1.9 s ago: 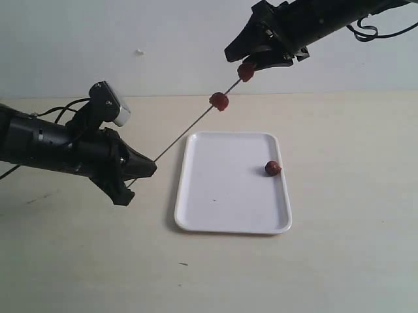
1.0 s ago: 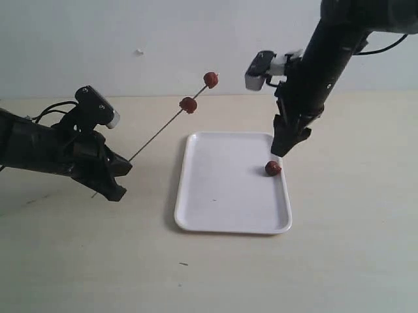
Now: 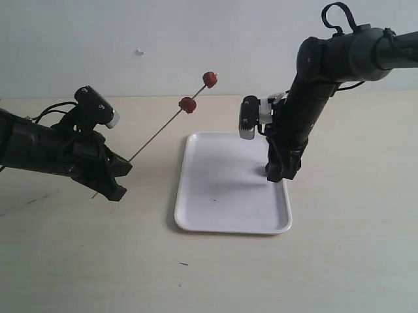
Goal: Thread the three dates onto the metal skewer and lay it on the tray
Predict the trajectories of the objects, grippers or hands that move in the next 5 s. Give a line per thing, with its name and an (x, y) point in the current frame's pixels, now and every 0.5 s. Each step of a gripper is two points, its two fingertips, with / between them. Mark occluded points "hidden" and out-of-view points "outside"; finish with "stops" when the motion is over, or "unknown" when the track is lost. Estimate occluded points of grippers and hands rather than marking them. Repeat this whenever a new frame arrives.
metal skewer: (155, 136) (158, 136) (158, 136) (158, 136) (155, 144) (166, 158) (173, 156) (175, 152) (176, 148) (178, 145) (176, 140)
red date: (187, 105) (191, 105) (191, 105) (190, 104) (185, 108) (195, 118) (202, 115) (203, 110) (204, 106) (204, 102) (200, 101)
red date: (210, 80) (214, 79) (214, 79) (212, 78) (203, 80) (212, 90) (218, 85) (219, 80) (220, 75) (220, 71) (210, 77)
red date: hidden hidden hidden hidden hidden hidden hidden hidden hidden (231, 62) (219, 69)
white rectangular tray: (233, 181) (233, 181) (239, 181) stops
robot's left gripper: (128, 167)/(129, 168) (131, 168)/(132, 169) (132, 168)/(133, 169) (132, 168)/(133, 169) (131, 176)/(132, 177) (150, 196)/(151, 197) (155, 196)/(156, 196) (158, 187)/(159, 187) (161, 185)/(162, 186) stops
robot's right gripper: (271, 181)/(273, 159) (269, 181)/(271, 158) (276, 179)/(278, 160) (275, 177)/(278, 165) (245, 123)/(257, 121) (228, 63)/(237, 73) (220, 50)/(227, 61) (221, 55)/(229, 65) (220, 54)/(227, 65) (219, 55)/(226, 65) (214, 57)/(221, 68)

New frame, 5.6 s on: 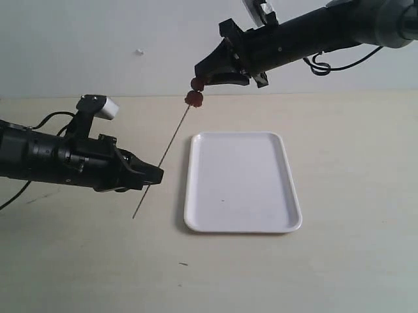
metal skewer: (174, 135) (176, 131) (177, 130) (212, 179) (210, 169) (213, 179) (219, 173) (224, 181) (228, 190) (233, 198) (233, 198)
red date: (194, 98) (193, 100) (192, 99) (226, 146) (215, 139) (217, 149) (222, 145) hidden hidden hidden (225, 166)
red date: (198, 84) (197, 86) (195, 84) (229, 133) (215, 128) (216, 139) (221, 135) (221, 143) (221, 151) (221, 158) (221, 158)
red date: (205, 76) (205, 77) (204, 74) (234, 124) (218, 121) (219, 132) (224, 129) (223, 136) (222, 143) (221, 150) (221, 150)
robot's left gripper: (162, 175)/(163, 175) (162, 171)/(163, 172) (165, 172)/(166, 172) (206, 214)/(207, 214) (213, 199)/(214, 198) (215, 205)/(217, 204) (212, 204)/(226, 198) (214, 199)/(231, 191) (227, 196)/(244, 189) (225, 186)/(241, 184) (177, 116)/(178, 116)
robot's right gripper: (192, 73)/(201, 81) (187, 69)/(203, 85) (243, 43)/(256, 61) (286, 19)/(286, 19) outside outside outside outside outside outside (316, 17)/(316, 17)

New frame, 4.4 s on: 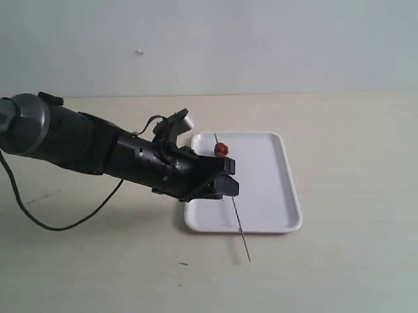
robot's left gripper: (223, 194)/(241, 190) (197, 122)/(198, 122) (27, 97)/(27, 98) outside outside outside outside outside outside (3, 188)/(3, 188) outside
robot's right gripper: outside (311, 16)/(311, 16) outside outside outside outside outside outside stops

